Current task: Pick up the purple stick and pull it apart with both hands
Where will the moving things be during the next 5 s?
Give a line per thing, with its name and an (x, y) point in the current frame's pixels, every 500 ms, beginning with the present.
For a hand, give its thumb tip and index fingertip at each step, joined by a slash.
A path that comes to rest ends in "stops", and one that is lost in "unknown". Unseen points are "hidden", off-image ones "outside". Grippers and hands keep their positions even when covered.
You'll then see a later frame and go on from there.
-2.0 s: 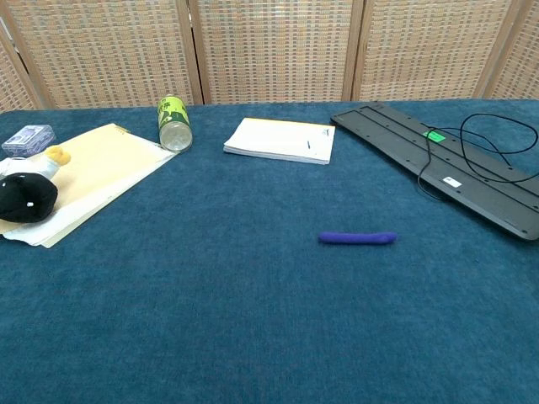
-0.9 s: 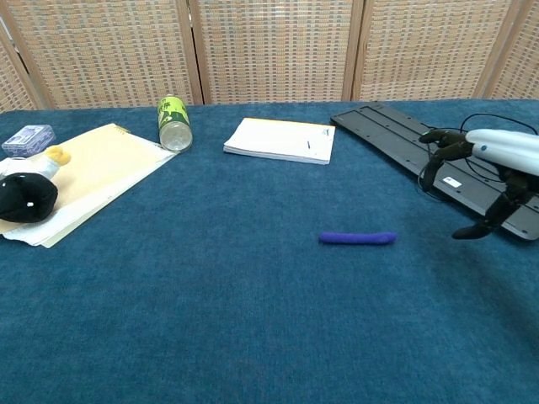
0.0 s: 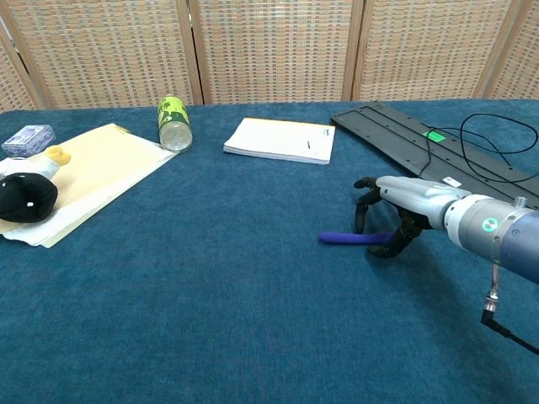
purple putty stick: (357, 238) (357, 241) (360, 238) (316, 209) (261, 173) (221, 149) (233, 153) (236, 157) (238, 157) (244, 157) (248, 162)
left robot hand: outside outside outside outside (51, 8)/(93, 0) (117, 144)/(174, 81) (190, 158)/(211, 123) (216, 158)/(227, 135) (229, 167)/(234, 146) (243, 164)/(245, 148) (245, 166)/(237, 153)
right robot hand: (369, 249)/(359, 233) (365, 249)/(362, 236) (368, 245)/(368, 234) (324, 217)/(326, 206) (267, 183)/(271, 173) (228, 160)/(233, 150) (239, 163)/(245, 153) (241, 167)/(248, 157) (243, 167)/(249, 157) (247, 170)/(254, 158) (250, 171)/(257, 160)

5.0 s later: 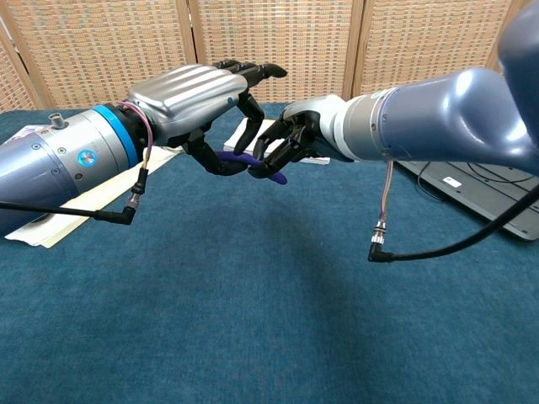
purple putty stick: (248, 162) (248, 154) (248, 151) (239, 144) (221, 122) (219, 90) (249, 60) (296, 51) (320, 53) (300, 60) (328, 60)
left robot hand: (245, 166)/(237, 153) (244, 153)/(230, 146) (238, 148)/(224, 142) (210, 132)/(195, 128) (152, 96)/(136, 91) (104, 63)/(87, 57) outside outside outside outside outside
right robot hand: (250, 171)/(257, 160) (253, 172)/(261, 162) (258, 175)/(266, 165) (276, 176)/(283, 165) (303, 169)/(311, 159) (357, 155)/(366, 144) (437, 133)/(448, 122) outside outside outside outside

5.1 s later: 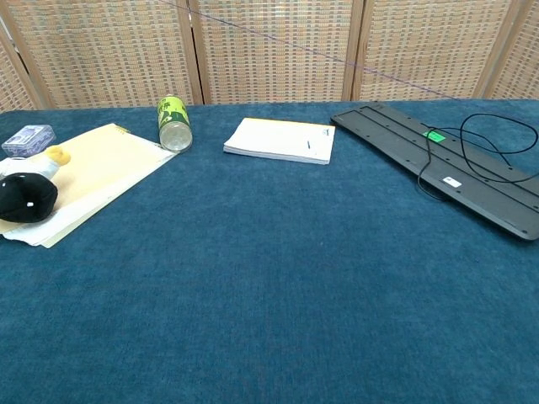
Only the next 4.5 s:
purple putty stick: (337, 60) (358, 60) (353, 65) (355, 66) (359, 68) (380, 126) (434, 268) (51, 21) (84, 42) (70, 17)
robot's right hand: outside outside outside outside outside outside outside outside outside (524, 92)

